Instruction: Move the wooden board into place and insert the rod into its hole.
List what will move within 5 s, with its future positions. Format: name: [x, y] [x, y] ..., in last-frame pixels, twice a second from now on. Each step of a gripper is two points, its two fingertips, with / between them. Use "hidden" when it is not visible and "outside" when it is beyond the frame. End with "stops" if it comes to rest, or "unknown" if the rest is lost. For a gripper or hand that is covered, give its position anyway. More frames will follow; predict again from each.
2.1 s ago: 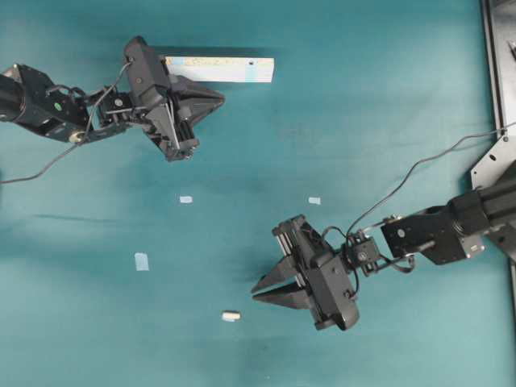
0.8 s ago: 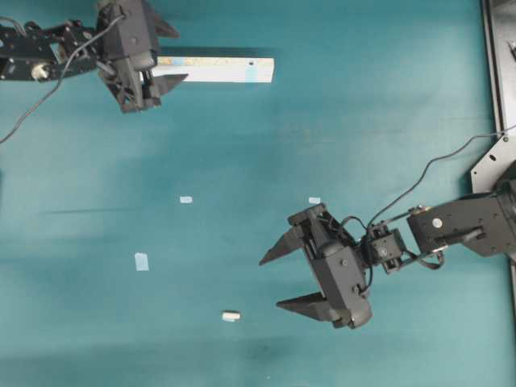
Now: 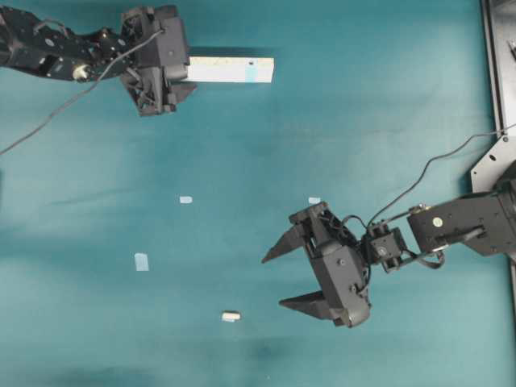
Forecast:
white wooden board: [202, 69] [202, 69] [202, 67] [242, 95] [285, 120] [327, 169] [337, 186] [341, 195] stops
robot's left gripper: [189, 40]/[199, 90] [195, 56]/[199, 82] [196, 62]/[199, 76] [230, 92]/[233, 107] [279, 119]/[282, 134] [320, 168]/[322, 183] [325, 192]/[327, 207] [333, 191]/[335, 206] [328, 178]/[332, 222] [315, 177]/[319, 222] [272, 182]/[275, 228]
robot's right gripper: [280, 315]/[261, 261] [278, 314]/[259, 260] [280, 312]/[261, 257] [293, 305]/[274, 248] [305, 299]/[286, 240] [312, 296]/[292, 236] [316, 294]/[298, 235] [316, 294]/[298, 235] [317, 294]/[299, 235] [317, 295]/[300, 236] [298, 329]/[283, 269]

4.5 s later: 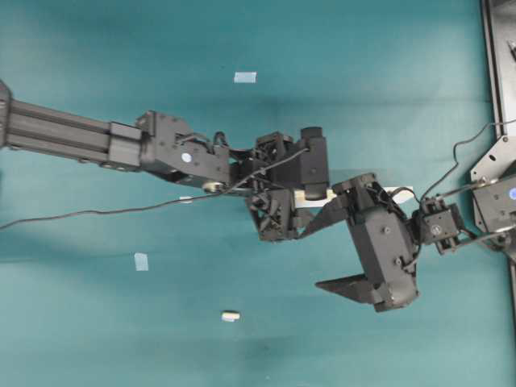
robot's left gripper: [315, 177]/[318, 222] [272, 182]/[274, 228] [231, 184]/[234, 228] [211, 179]/[213, 224] [210, 179]/[212, 223] [207, 177]/[210, 221] [209, 176]/[211, 221] [209, 174]/[211, 218] stops
robot's right gripper: [317, 295]/[300, 236] [298, 329]/[282, 270] [251, 343]/[246, 286] [217, 339]/[221, 301] [206, 326]/[213, 291] [207, 330]/[215, 296] [208, 327]/[214, 303] [209, 326]/[213, 307] [209, 322]/[210, 317] [201, 312]/[202, 307] [219, 295]/[219, 290]

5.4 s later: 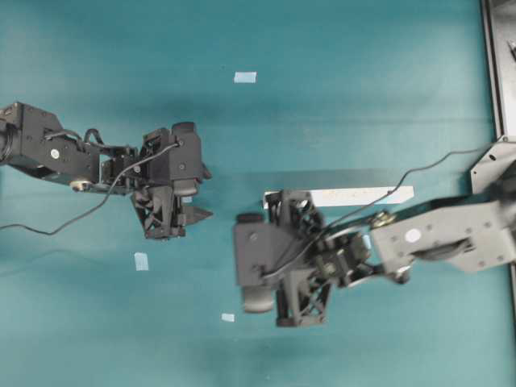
short wooden rod: hidden [285, 208] [301, 187] [311, 180] [318, 184] [304, 170] [292, 176] [281, 182] [283, 182] [288, 182] [290, 183]
robot's left gripper: [210, 172]/[213, 216] [233, 169]/[237, 214] [265, 174]/[269, 217] [273, 179]/[276, 210] [271, 184]/[273, 199] stops
robot's right gripper: [237, 272]/[238, 267] [278, 213]/[278, 207] [307, 185]/[307, 180] [314, 180]/[313, 175] [325, 185]/[324, 179] [306, 165]/[306, 160] [284, 173]/[284, 168] [283, 177]/[283, 172] [286, 178]/[285, 174] [294, 183]/[294, 179] [298, 184]/[298, 180]

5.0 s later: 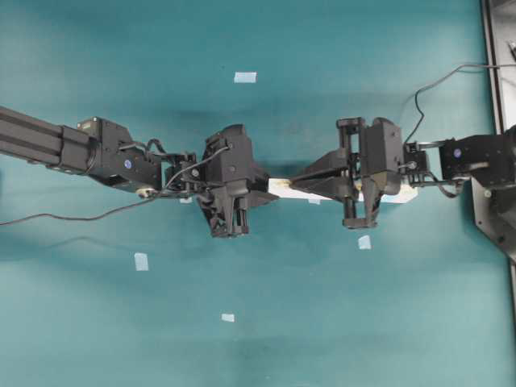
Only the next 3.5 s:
robot's left gripper: [273, 186]/[275, 201] [273, 186]/[275, 201] [274, 186]/[275, 201] [273, 186]/[275, 202] [260, 179]/[263, 226] [231, 175]/[233, 223] [225, 169]/[228, 217] [221, 170]/[225, 217]
robot's right gripper: [298, 184]/[298, 180] [297, 193]/[297, 186] [281, 205]/[280, 160] [289, 198]/[289, 152] [296, 199]/[296, 154] [324, 202]/[323, 158] [352, 202]/[352, 159] [360, 202]/[360, 158]

